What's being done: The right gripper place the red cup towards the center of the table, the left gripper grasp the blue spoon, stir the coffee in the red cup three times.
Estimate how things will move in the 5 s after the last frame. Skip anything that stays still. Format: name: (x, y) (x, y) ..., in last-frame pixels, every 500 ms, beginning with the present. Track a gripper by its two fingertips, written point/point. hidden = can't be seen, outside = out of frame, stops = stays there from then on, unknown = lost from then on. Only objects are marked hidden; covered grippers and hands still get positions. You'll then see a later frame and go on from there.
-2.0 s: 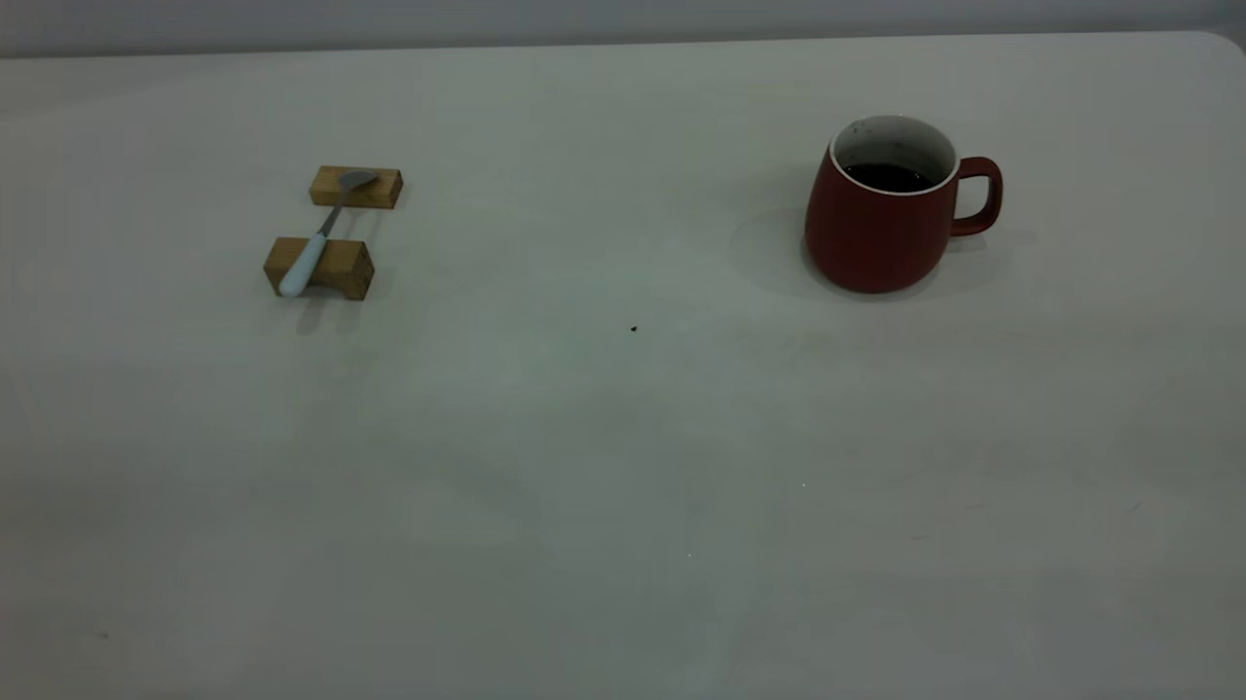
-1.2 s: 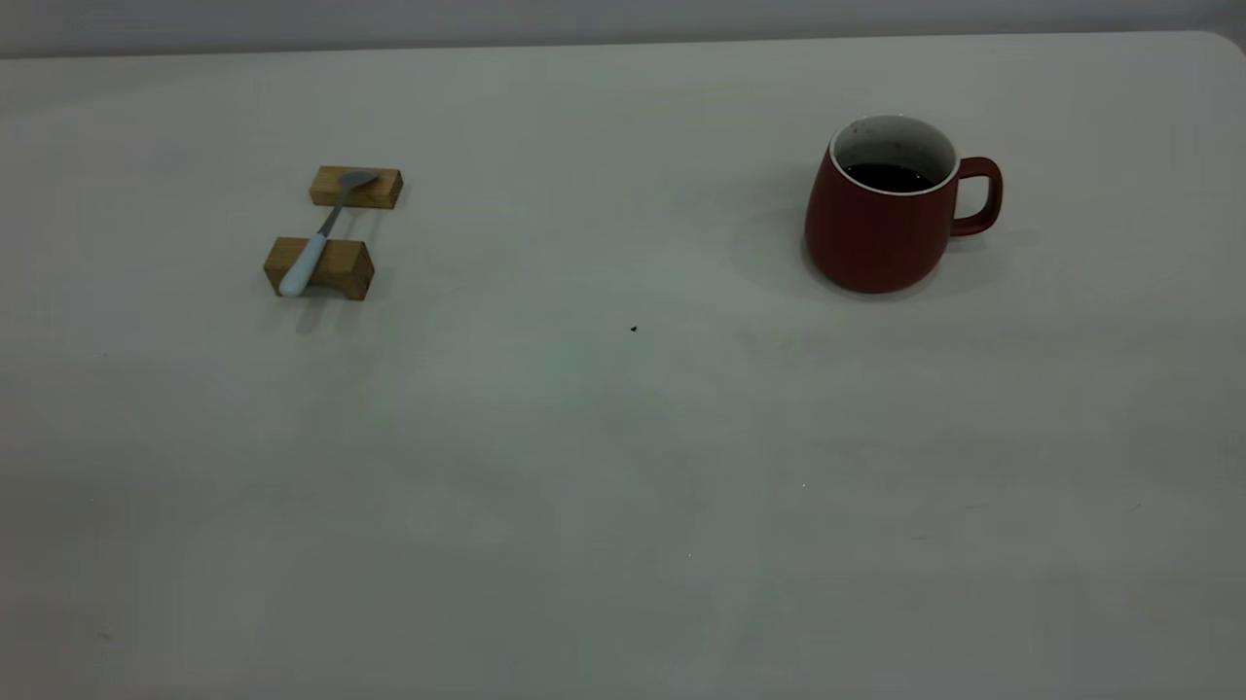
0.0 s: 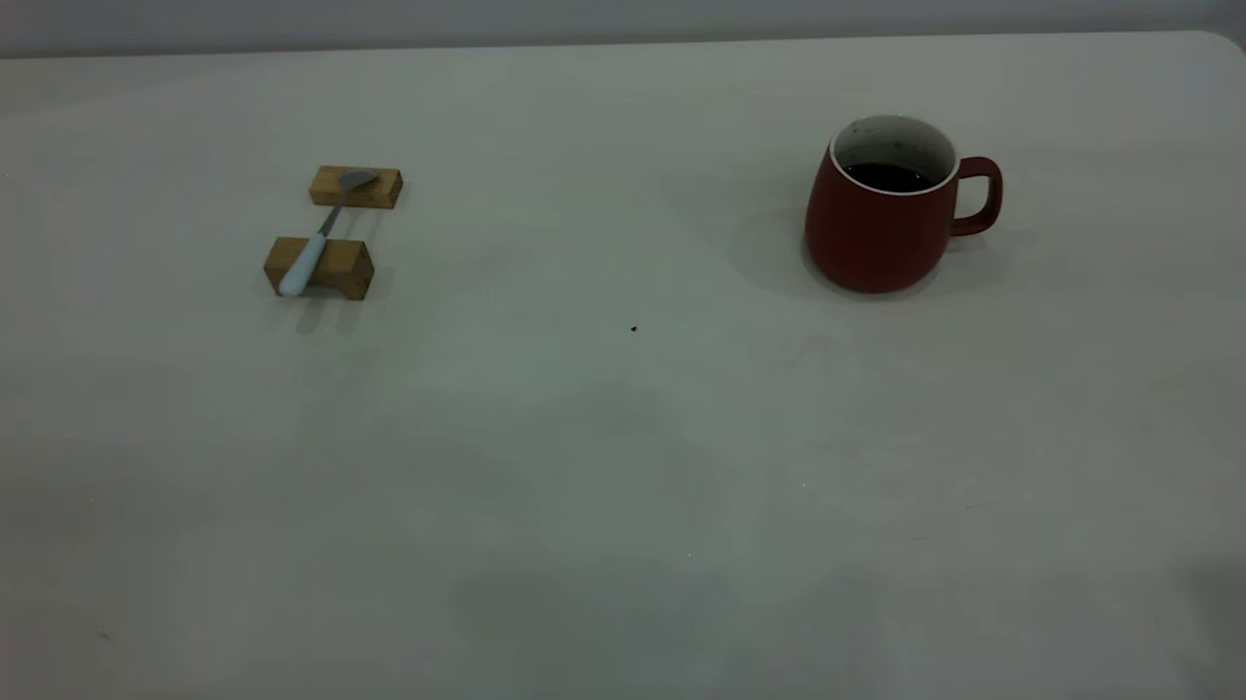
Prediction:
red cup of coffee: (892, 202) (892, 202) (892, 202) (892, 202) (892, 202) (885, 202) (850, 202) (783, 212) (700, 227) (646, 233) (645, 235)
robot's right gripper: outside outside (1152, 141)/(1179, 73) (1074, 161)/(1074, 89) (1022, 195)/(1016, 122) (971, 225)/(962, 153) (925, 234)/(918, 163) (852, 245)/(847, 174) (755, 254)/(760, 183) (696, 251)/(711, 183) outside

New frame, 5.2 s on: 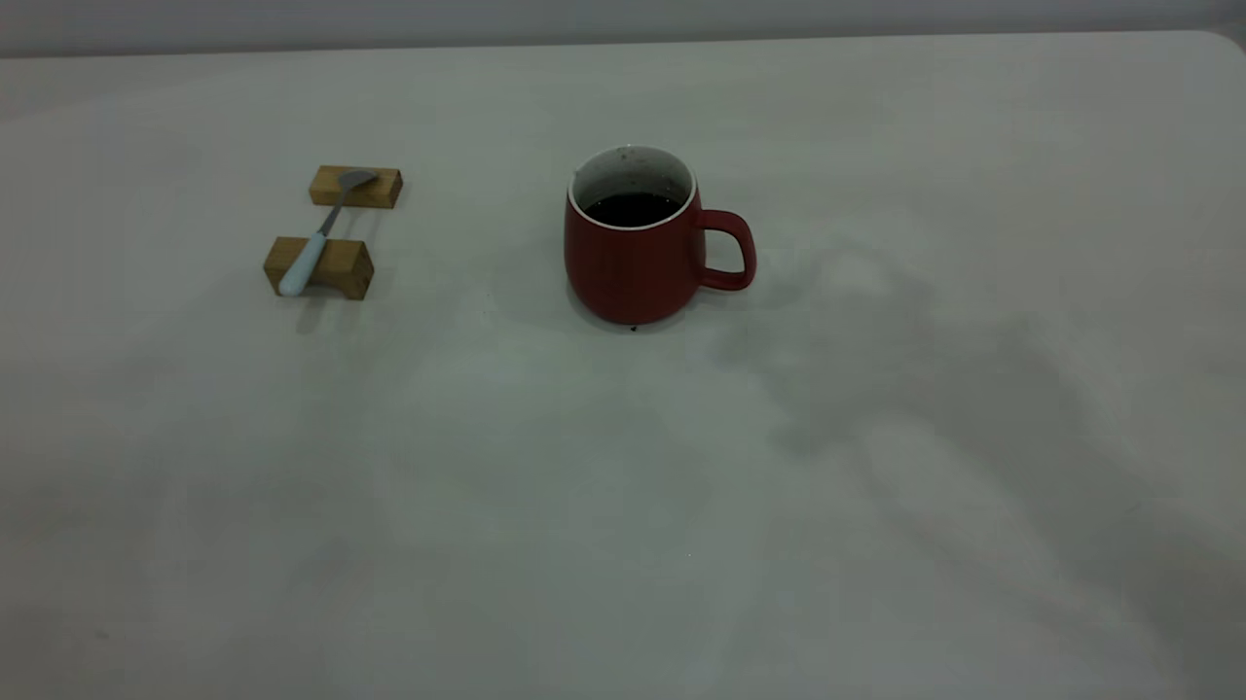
robot's left gripper: outside outside outside outside outside outside outside outside (108, 96)/(219, 102) (240, 230)/(333, 239) (244, 281)/(332, 287)

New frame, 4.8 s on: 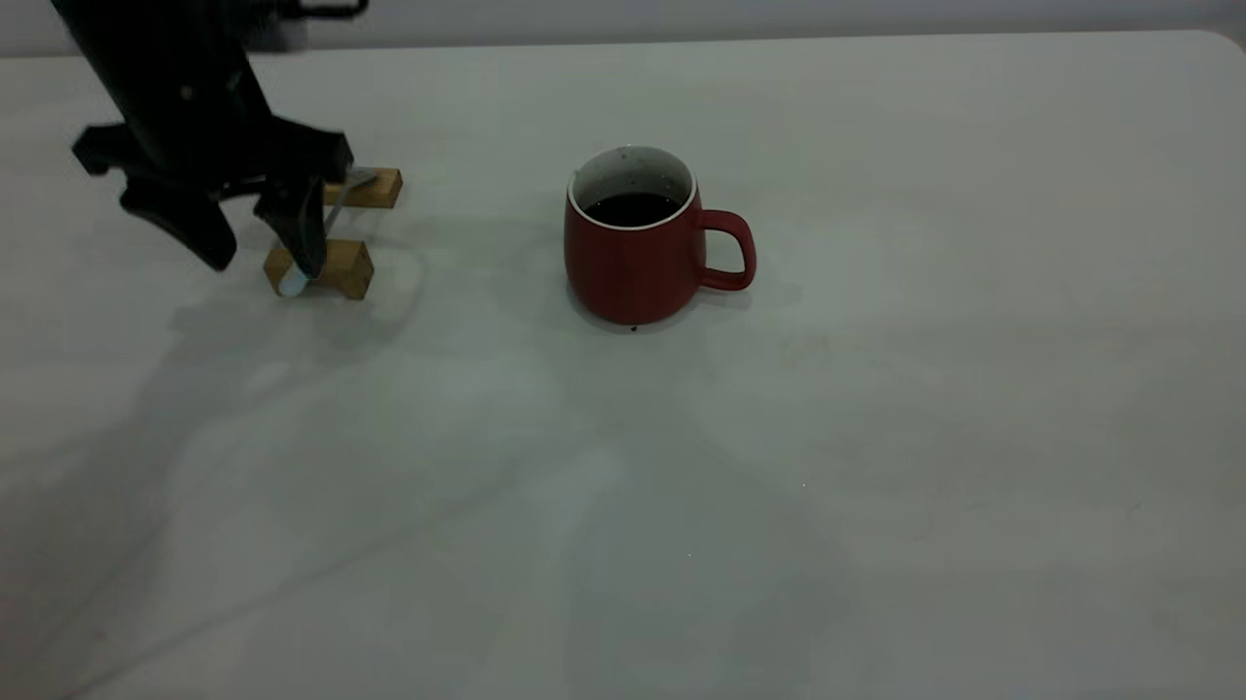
blue-handled spoon: (325, 233) (325, 233) (311, 183) (441, 161) (570, 140) (642, 129) (642, 131) (642, 132) (649, 137) (657, 143) (638, 169)
robot's left gripper: (229, 259)/(321, 264) (269, 291)/(331, 295) (294, 237)/(319, 233) outside outside (673, 98)/(671, 79) (693, 90)/(690, 77) (675, 91)/(674, 70) (683, 100)/(683, 84) (688, 88)/(689, 68) (676, 112)/(678, 93)

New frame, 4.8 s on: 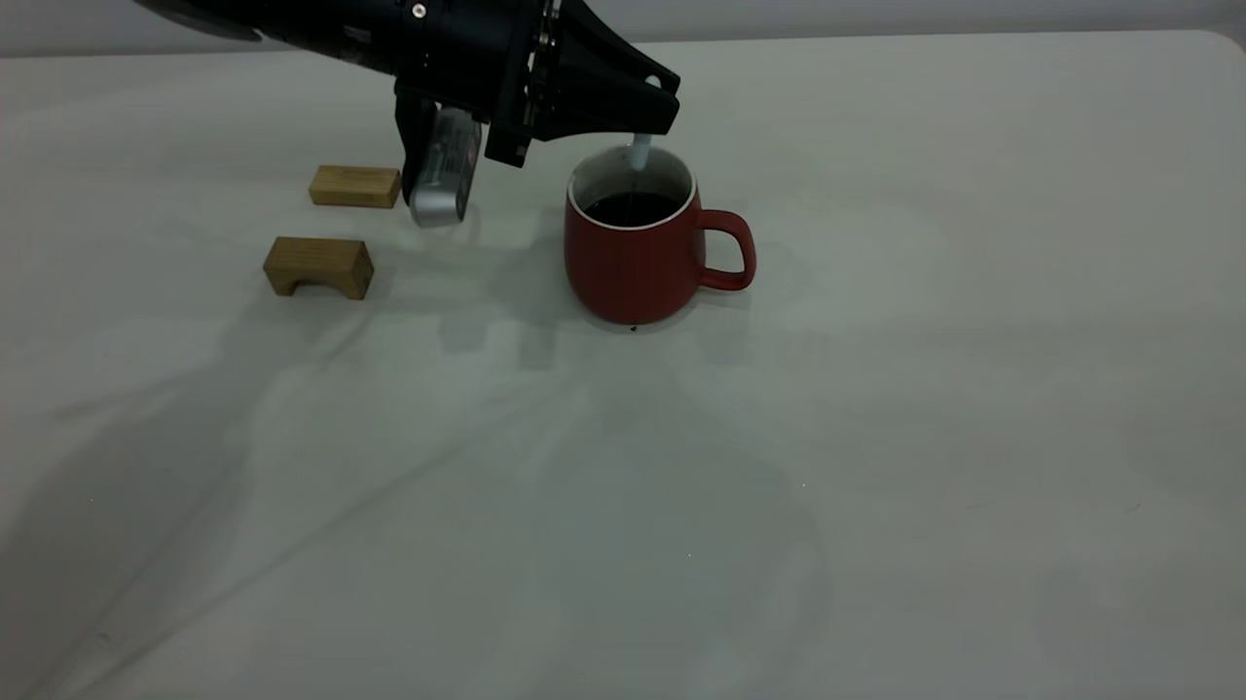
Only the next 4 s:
blue-handled spoon: (639, 165) (637, 177) (643, 205) (646, 222) stops
robot's left gripper: (675, 116)/(677, 97) (673, 127)/(677, 106) (667, 157)/(684, 98) (509, 22)/outside outside outside outside outside outside

